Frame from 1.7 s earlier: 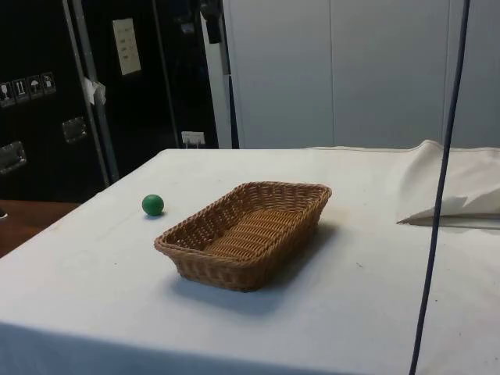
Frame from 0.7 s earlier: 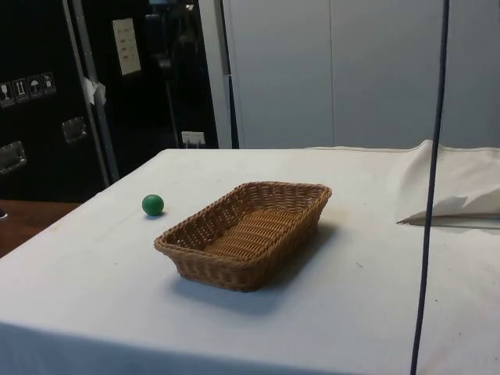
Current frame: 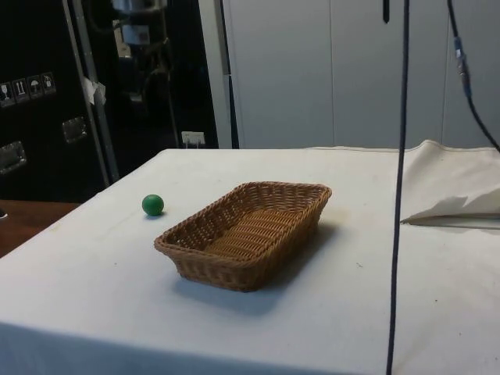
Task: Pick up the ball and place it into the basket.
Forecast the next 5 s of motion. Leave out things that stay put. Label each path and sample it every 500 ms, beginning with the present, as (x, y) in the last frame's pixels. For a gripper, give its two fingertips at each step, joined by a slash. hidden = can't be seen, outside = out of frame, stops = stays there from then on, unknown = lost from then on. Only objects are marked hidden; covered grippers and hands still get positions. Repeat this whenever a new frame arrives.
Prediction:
green ball: (153, 205) (153, 205) (153, 205) (153, 205) (153, 205) (153, 204) (154, 203) (155, 200) (155, 189) (155, 178) (158, 158)
black robot gripper: (141, 115)/(162, 95) (133, 129)/(156, 113) (134, 149)/(154, 132) (134, 175)/(153, 156) (138, 199)/(156, 178) (146, 214)/(165, 193) (149, 208)/(169, 190) (146, 209)/(165, 192) (148, 201)/(162, 189) (150, 193)/(160, 185) (153, 174)/(162, 167)

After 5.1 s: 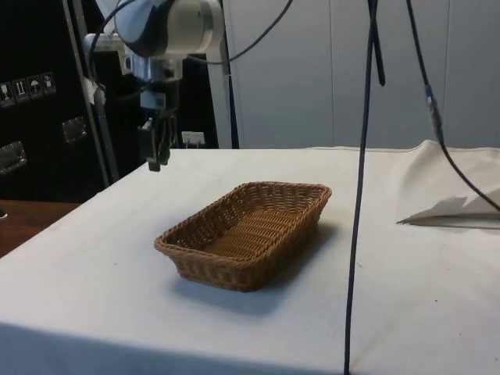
green ball: (159, 154) (172, 137) (183, 131) (194, 125) (208, 125) (216, 127) (224, 130) (235, 150) (247, 181) (250, 201) (246, 223)
black robot gripper: (154, 170)/(163, 162) (167, 152)/(176, 145) (179, 147)/(187, 140) (190, 142)/(198, 135) (205, 142)/(213, 135) (213, 143)/(221, 136) (221, 147)/(229, 138) (233, 169)/(240, 160) (244, 201)/(251, 191) (247, 221)/(255, 211) (243, 245)/(251, 234)

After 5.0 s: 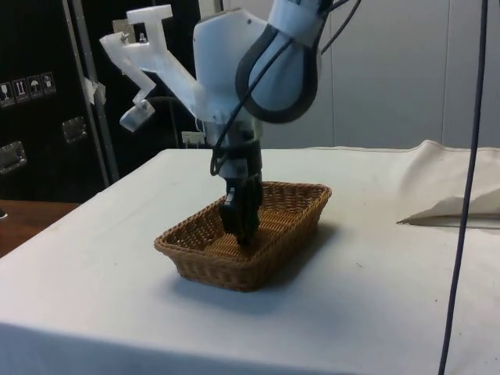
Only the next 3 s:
black robot gripper: (243, 245)/(251, 234) (238, 248)/(255, 225) (234, 237)/(253, 212) (232, 210)/(250, 189) (224, 178)/(241, 159) (214, 144)/(231, 127) (204, 111)/(222, 95)

